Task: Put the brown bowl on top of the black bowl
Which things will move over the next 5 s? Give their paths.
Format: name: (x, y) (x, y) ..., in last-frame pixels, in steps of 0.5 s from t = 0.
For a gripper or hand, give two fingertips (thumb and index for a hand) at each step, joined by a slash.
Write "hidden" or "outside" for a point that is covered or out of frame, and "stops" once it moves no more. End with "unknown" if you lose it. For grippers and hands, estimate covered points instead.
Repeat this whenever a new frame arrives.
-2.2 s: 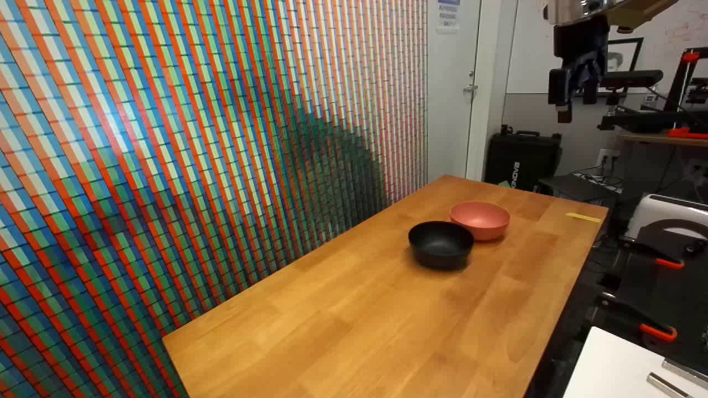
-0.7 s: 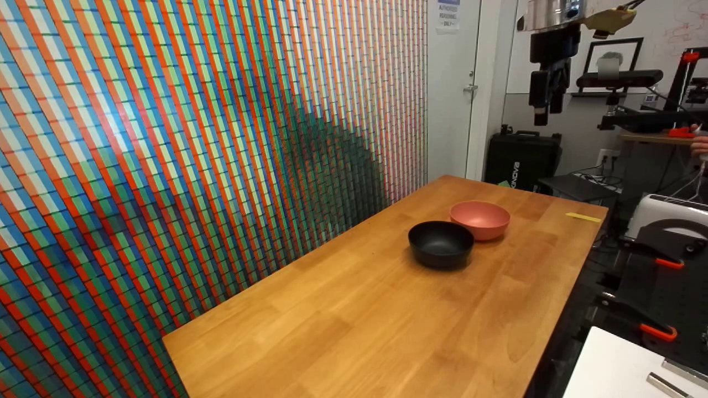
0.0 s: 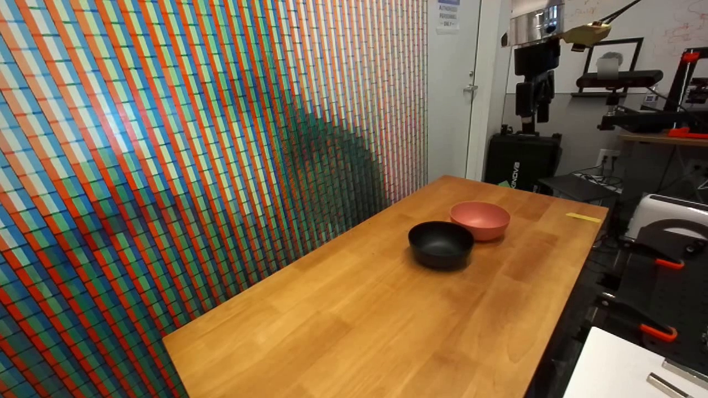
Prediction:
human hand: outside (704, 135)/(697, 144) (675, 145)/(663, 159) (665, 157)/(652, 171) (655, 169)/(642, 183) (646, 180)/(632, 194) (649, 183)/(634, 196) (652, 186)/(636, 199) (655, 188)/(639, 200) (659, 180)/(644, 193) (666, 151)/(652, 163)
gripper: (542, 123)/(529, 134) (525, 150)/(512, 162) (507, 163)/(492, 176) (493, 180)/(478, 192) (478, 203)/(462, 216) (467, 210)/(450, 223) (470, 204)/(452, 217) (471, 212)/(454, 224) (466, 220)/(460, 225) (463, 222)/(462, 223) (457, 218)/(456, 219)

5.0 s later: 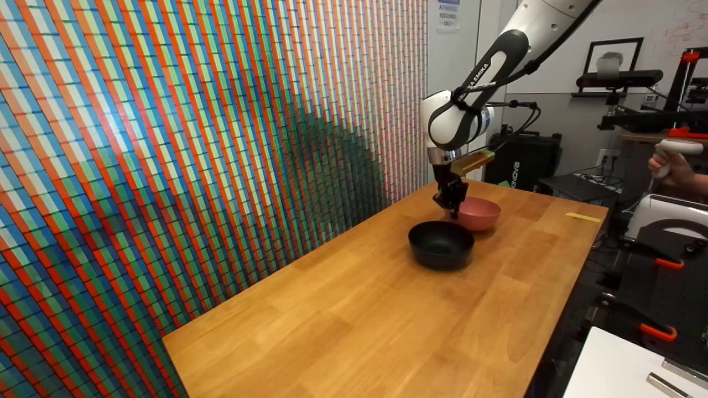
reddish-brown bowl: (472, 214) (467, 195) (465, 206) (461, 218) (453, 224) (451, 231) (448, 234) stops
human hand: (666, 151)/(652, 163) (687, 138)/(675, 154) (693, 147)/(681, 162) (695, 157)/(681, 171) (681, 164)/(668, 179) (667, 172)/(654, 190) (667, 170)/(656, 187) (666, 168)/(658, 185) (672, 162)/(664, 177) (680, 144)/(670, 159) (687, 124)/(675, 139)
gripper: (457, 218)/(456, 219) (452, 197)/(451, 198) (455, 207)/(454, 208) (450, 227)/(449, 228) (443, 236)/(442, 237) (442, 243)/(441, 244) (435, 249)/(435, 251) (436, 250)/(431, 259) (439, 237)/(427, 256) (443, 224)/(428, 241) (445, 200)/(428, 212)

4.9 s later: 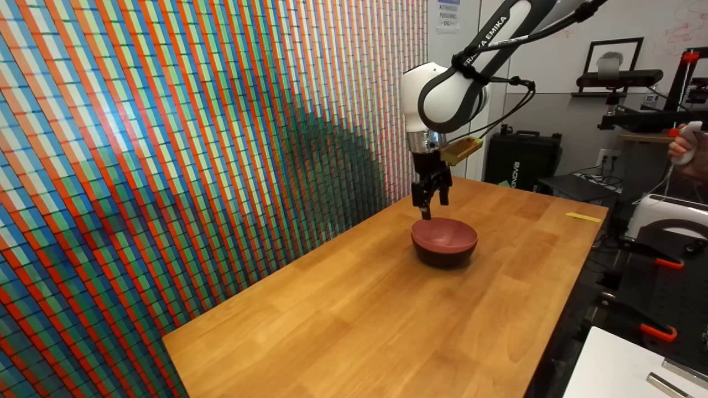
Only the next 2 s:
human hand: (686, 127)/(674, 143) (692, 117)/(679, 131) (698, 112)/(686, 126) outside outside
gripper: (444, 205)/(428, 219) (446, 186)/(429, 197) (450, 170)/(432, 181) (452, 163)/(434, 174) (452, 163)/(435, 174)

